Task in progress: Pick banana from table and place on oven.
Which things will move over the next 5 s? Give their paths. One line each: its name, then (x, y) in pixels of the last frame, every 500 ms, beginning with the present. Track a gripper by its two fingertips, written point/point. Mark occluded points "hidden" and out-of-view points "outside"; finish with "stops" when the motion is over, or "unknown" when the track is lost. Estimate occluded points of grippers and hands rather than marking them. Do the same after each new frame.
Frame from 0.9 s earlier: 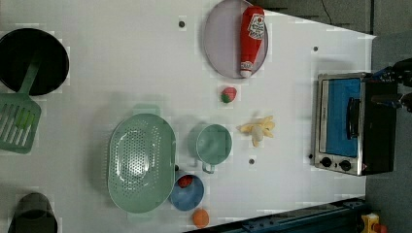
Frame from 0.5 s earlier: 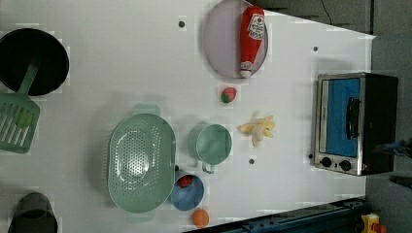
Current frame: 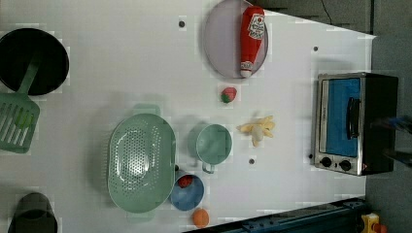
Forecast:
peeled toy banana: (258, 130) (258, 130) (258, 130) (258, 130) (256, 127) (254, 125) (308, 110) (380, 114) (404, 129) (392, 148) (386, 137)
black robot gripper: (371, 123)/(383, 153) (308, 125)/(322, 149) (269, 124)/(284, 144) (253, 121)/(267, 140) (252, 120)/(264, 134) (251, 118)/(260, 127) (303, 101)/(316, 112) outside (402, 126)/(410, 133) (391, 135)/(402, 142) (387, 113)/(401, 130)

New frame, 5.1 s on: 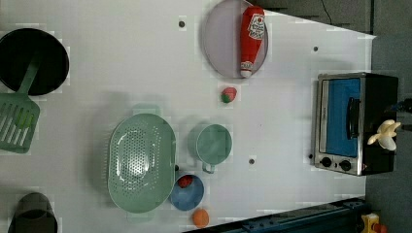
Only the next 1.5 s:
black robot gripper: (386, 108)/(400, 127) (383, 101)/(399, 123) (388, 99)/(400, 131) (398, 116)/(410, 148)

